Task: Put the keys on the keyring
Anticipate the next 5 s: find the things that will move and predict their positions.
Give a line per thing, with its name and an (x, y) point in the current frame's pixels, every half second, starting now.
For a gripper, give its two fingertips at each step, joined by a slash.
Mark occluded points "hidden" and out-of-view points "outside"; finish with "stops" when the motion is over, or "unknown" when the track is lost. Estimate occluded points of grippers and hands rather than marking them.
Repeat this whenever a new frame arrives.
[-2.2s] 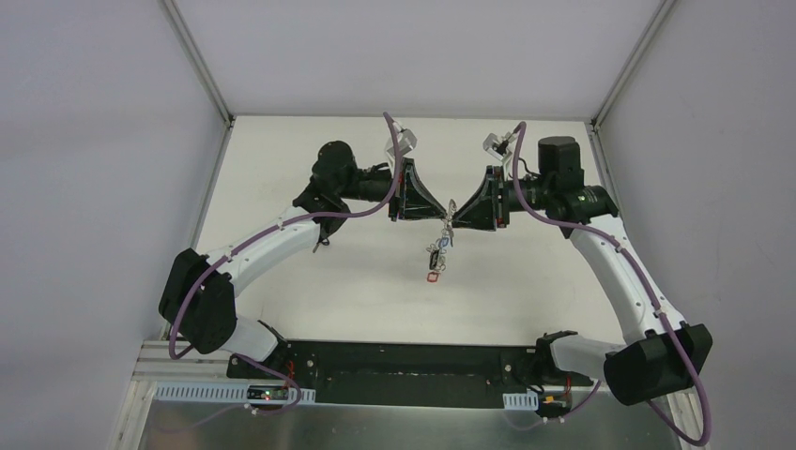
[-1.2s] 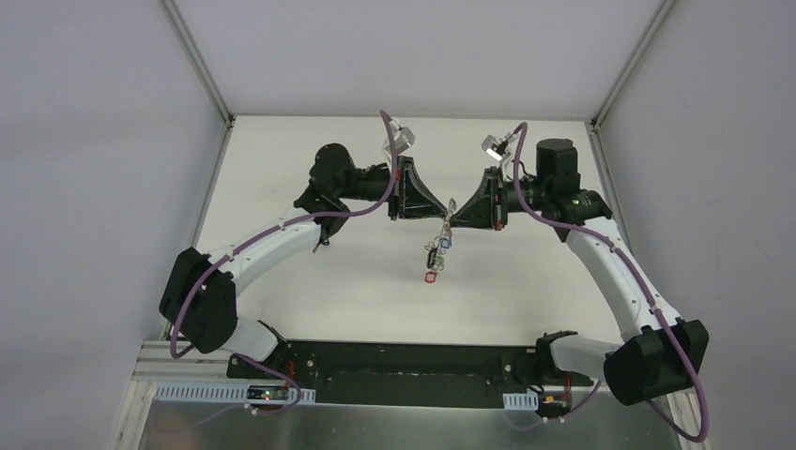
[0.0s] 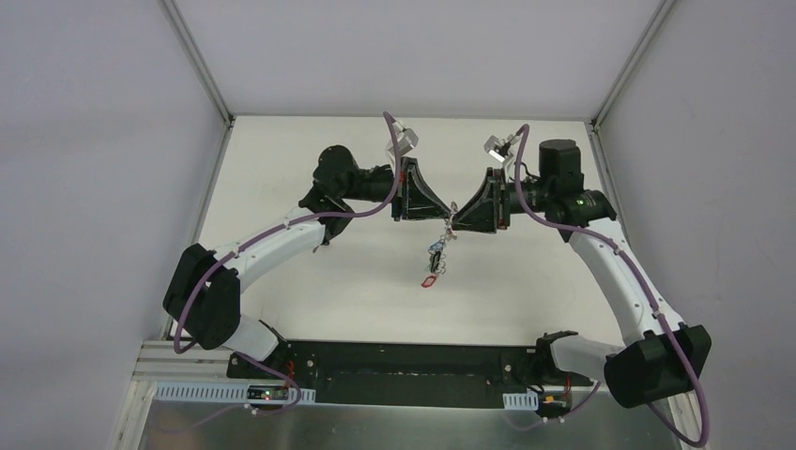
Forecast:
robot's left gripper: (451, 210)/(451, 211) (451, 210)/(451, 211) (451, 210)/(451, 211) (451, 210)/(451, 211) (444, 214)/(443, 226) (437, 222)/(436, 236) (439, 225)/(438, 231) (440, 228)/(440, 229) (443, 226)/(443, 227) (449, 215)/(449, 215) (449, 213)/(449, 214)
robot's right gripper: (452, 225)/(452, 221) (456, 221)/(456, 214) (451, 223)/(451, 219) (451, 221)/(451, 221) (451, 224)/(451, 224) (442, 236)/(442, 236) (440, 235)/(440, 235) (441, 235)/(441, 235) (450, 228)/(453, 220) stops

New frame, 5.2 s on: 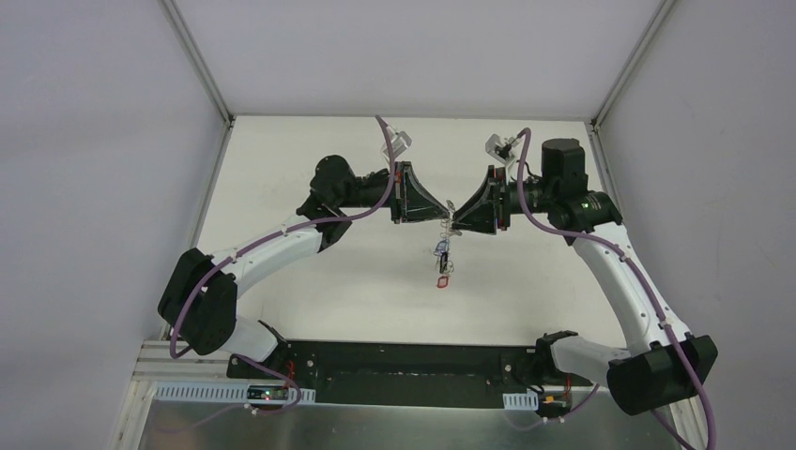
robot's left gripper: (449, 210)/(449, 210) (449, 209)/(449, 210) (449, 208)/(449, 209) (444, 216)/(444, 224) (441, 219)/(442, 233) (446, 228)/(446, 233) (445, 232)/(445, 233) (449, 225)/(449, 226) stops
robot's right gripper: (452, 224)/(453, 218) (451, 221)/(451, 219) (451, 220)/(451, 220) (451, 227)/(451, 227) (446, 238)/(446, 238) (446, 238)/(446, 238) (446, 238)/(446, 238) (454, 238)/(457, 230) (454, 232)/(454, 230) (453, 234)/(453, 234) (449, 236)/(449, 236)

